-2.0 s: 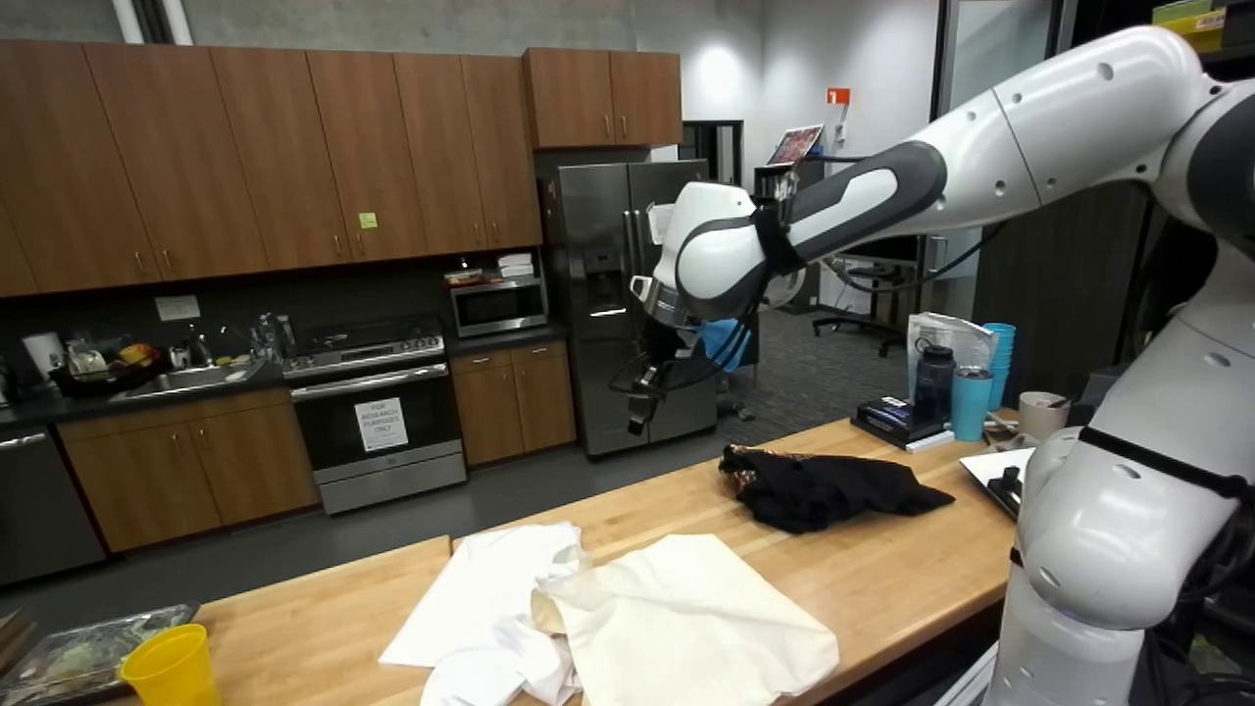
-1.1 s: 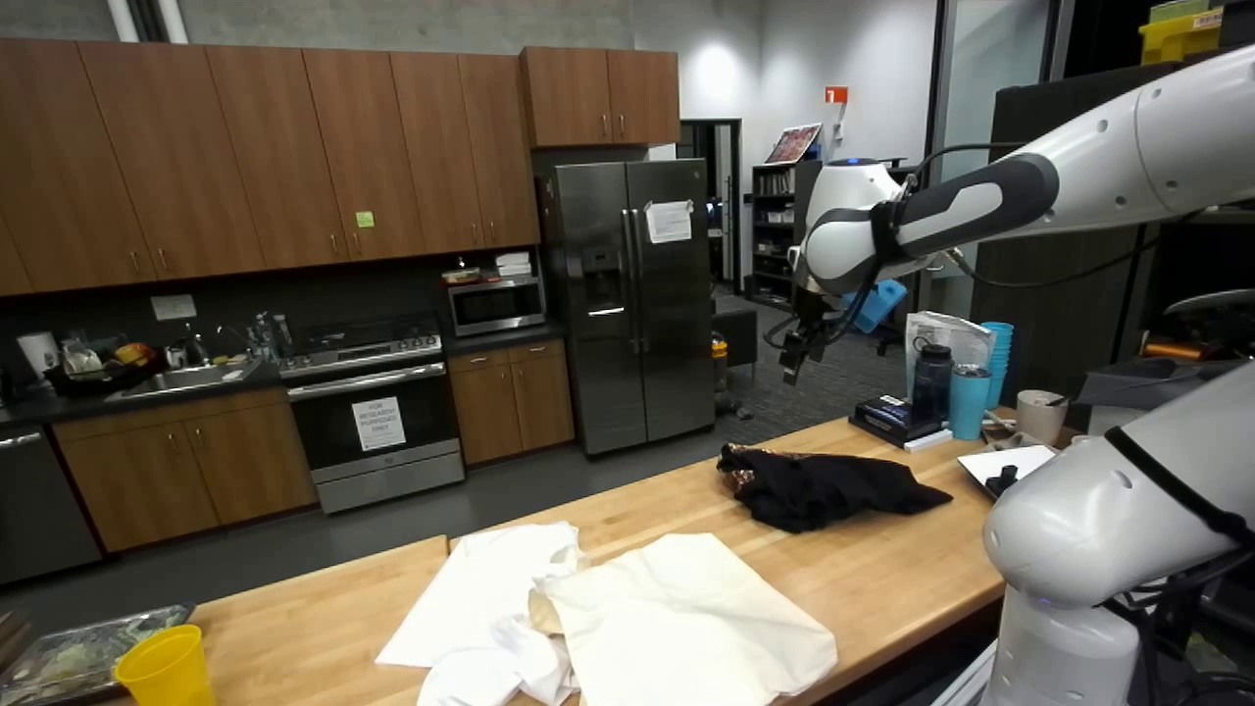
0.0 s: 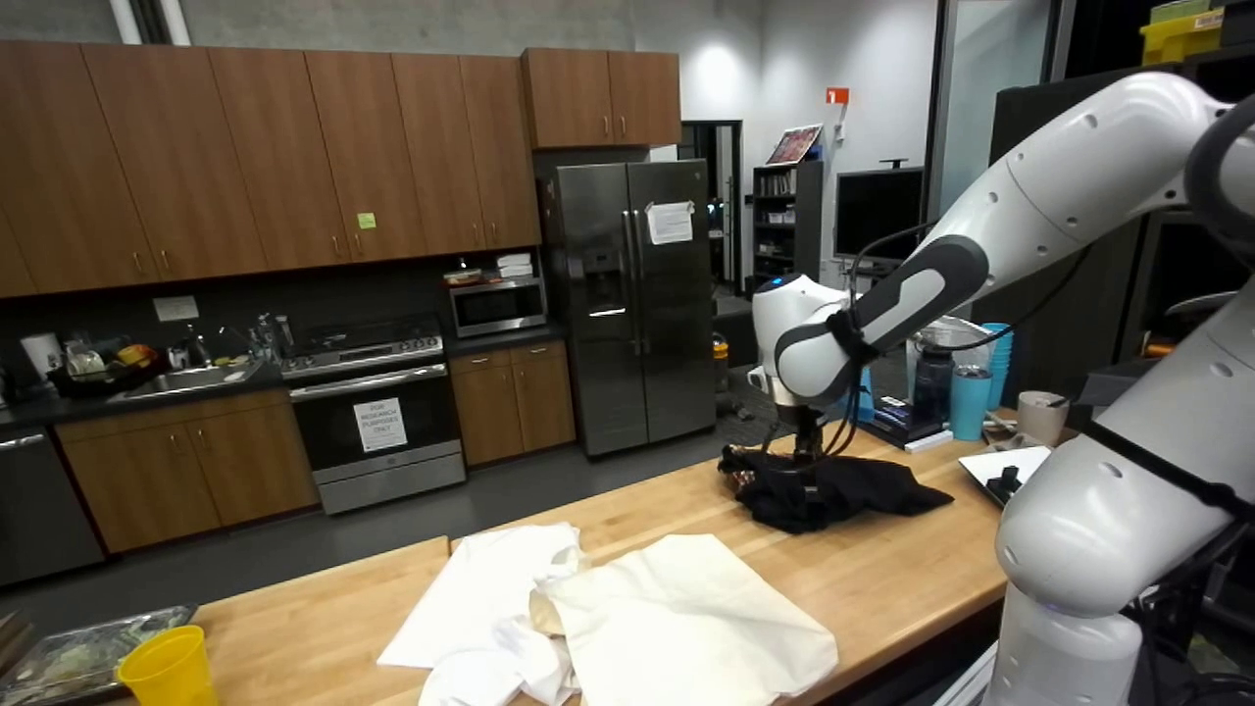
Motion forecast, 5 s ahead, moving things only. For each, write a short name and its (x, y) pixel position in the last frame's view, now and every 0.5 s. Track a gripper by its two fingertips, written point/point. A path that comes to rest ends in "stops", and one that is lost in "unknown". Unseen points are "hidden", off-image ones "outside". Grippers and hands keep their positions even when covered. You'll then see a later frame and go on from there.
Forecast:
gripper: (817, 467)/(814, 500) (849, 478)/(834, 512) (848, 478)/(834, 512) (848, 478)/(834, 511) (848, 478)/(834, 511) (848, 478)/(834, 511) (838, 481)/(836, 518) (796, 456)/(794, 497) (779, 456)/(768, 498) (785, 445)/(763, 480) (800, 433)/(769, 450)

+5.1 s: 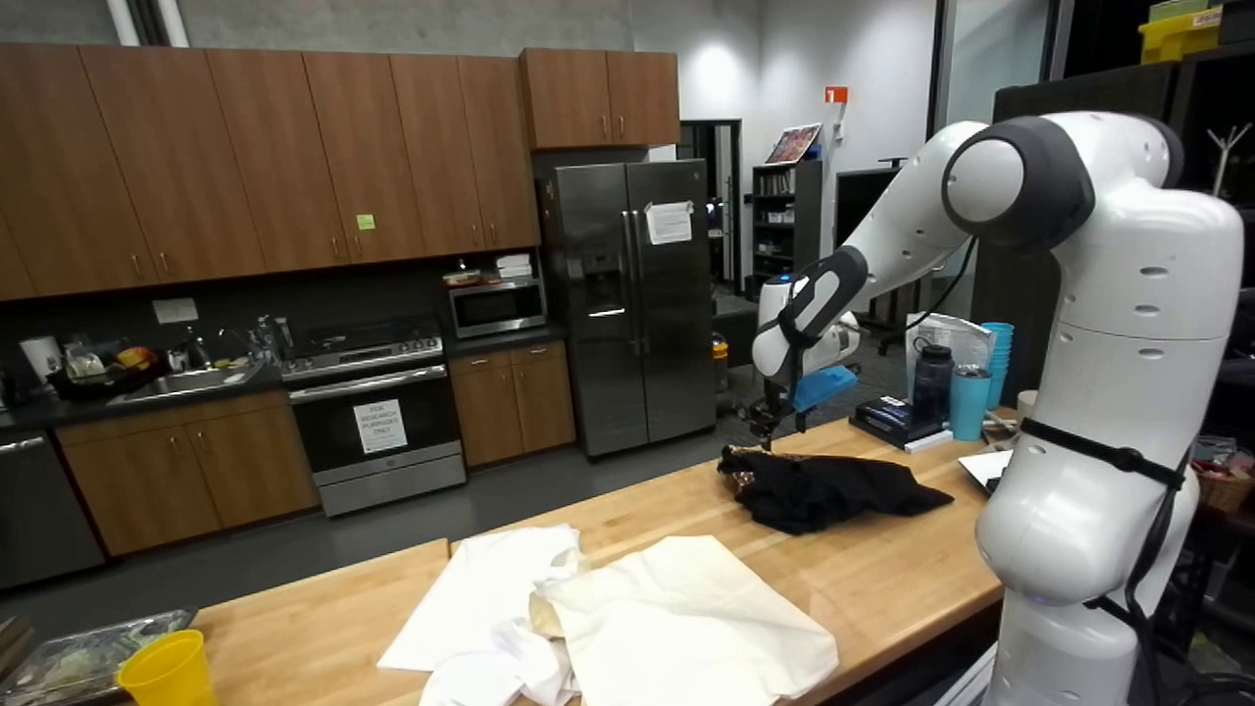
black printed T-shirt: (826, 488) (826, 488) (826, 488) (826, 495) (800, 512) (761, 533) (723, 554) (704, 574) (696, 584) stops
gripper: (799, 432)/(767, 449) (804, 428)/(776, 450) (832, 473)/(803, 490) (811, 514)/(798, 519) (741, 525)/(739, 526) (671, 501)/(669, 502) (619, 485)/(617, 486) (606, 480)/(590, 486) stops

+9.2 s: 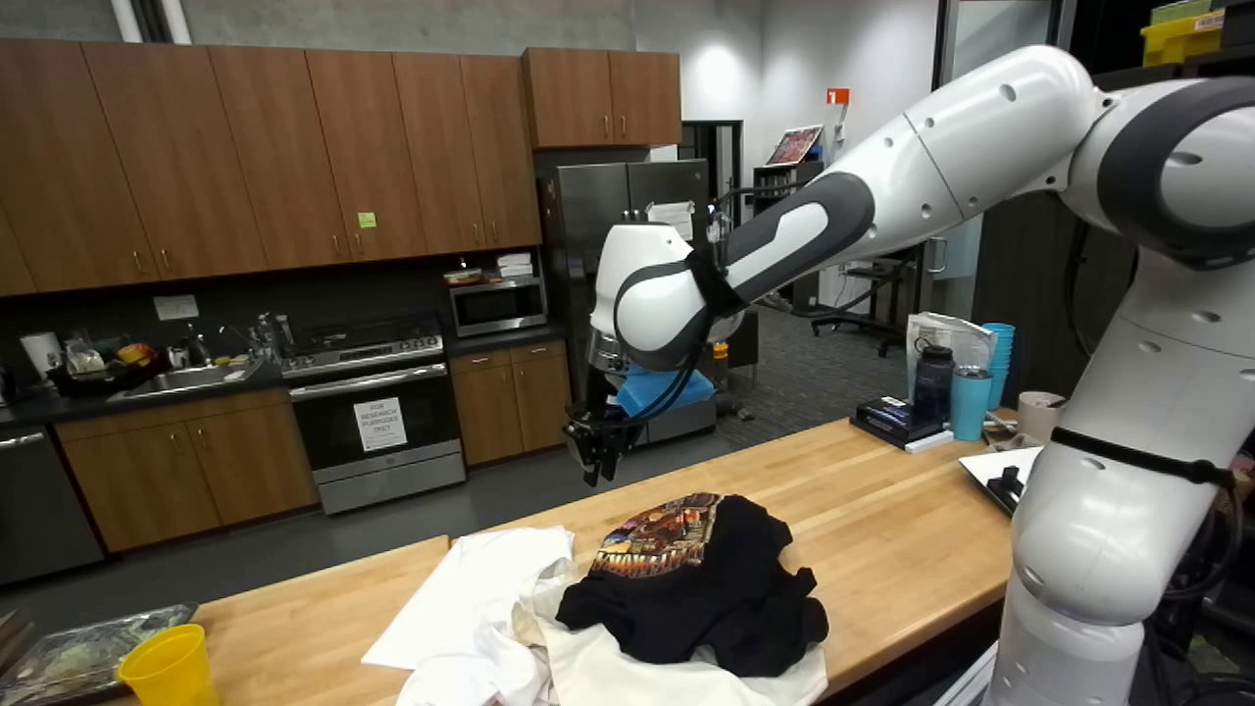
gripper: (604, 479)/(589, 485) (604, 479)/(589, 485) (604, 479)/(589, 485) (604, 479)/(589, 485) (604, 479)/(589, 485) (604, 479)/(589, 485) (604, 479)/(589, 485) (604, 479)/(589, 485) (604, 479)/(589, 485) (605, 480)/(586, 488) (670, 501)/(642, 538)

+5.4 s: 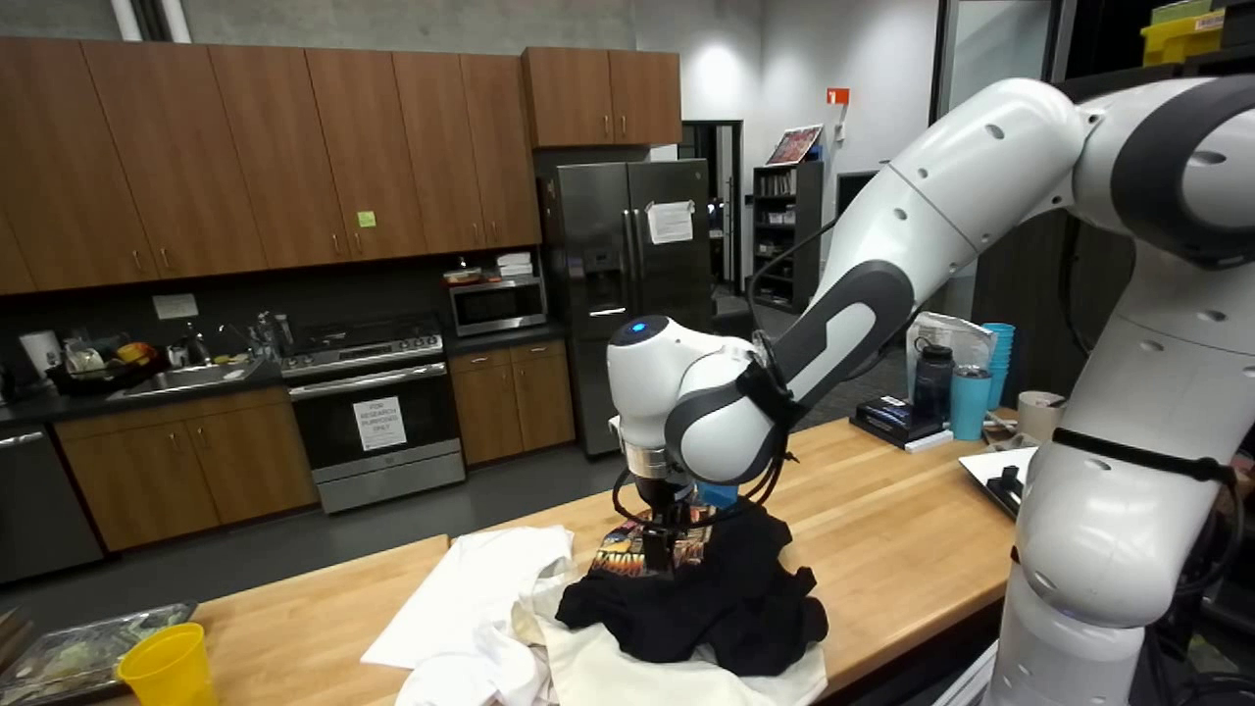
black printed T-shirt: (696, 584) (696, 584) (696, 584) (696, 584) (696, 584) (696, 584) (696, 584) (697, 584) (703, 582) (717, 568) (728, 512)
gripper: (682, 529)/(667, 577) (679, 534)/(665, 582) (644, 542)/(648, 596) (609, 556)/(625, 609) (621, 546)/(636, 596) (602, 592)/(610, 641) (588, 571)/(600, 622) (587, 576)/(594, 608) (597, 582)/(598, 587) (624, 505)/(624, 509) (689, 399)/(688, 402)

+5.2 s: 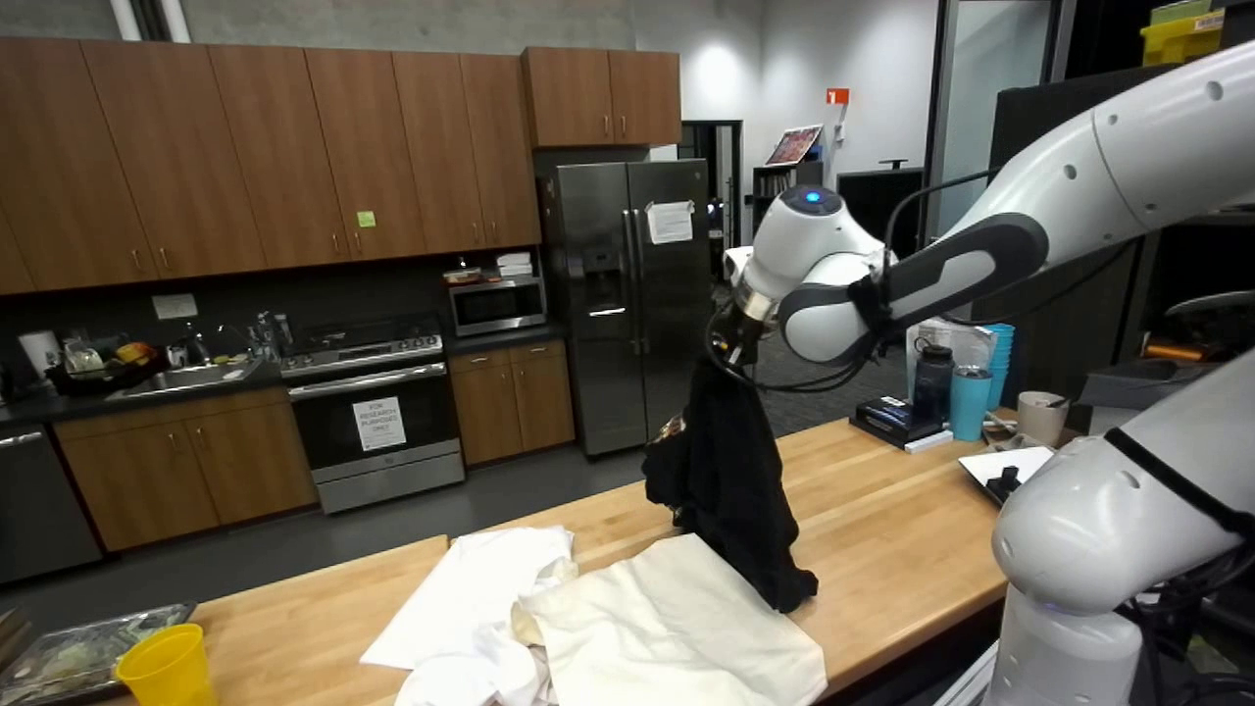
black printed T-shirt: (731, 486) (788, 473) (824, 465) (837, 469) (860, 480) (863, 488) (876, 500) stops
gripper: (730, 370)/(729, 373) (804, 342)/(801, 344) (803, 345)/(800, 347) (860, 344)/(857, 345) (900, 365)/(896, 365) (904, 381)/(900, 382) (953, 412)/(950, 412) (957, 413)/(942, 413) (922, 417)/(892, 419) (880, 442)/(842, 453) (857, 441)/(823, 455)

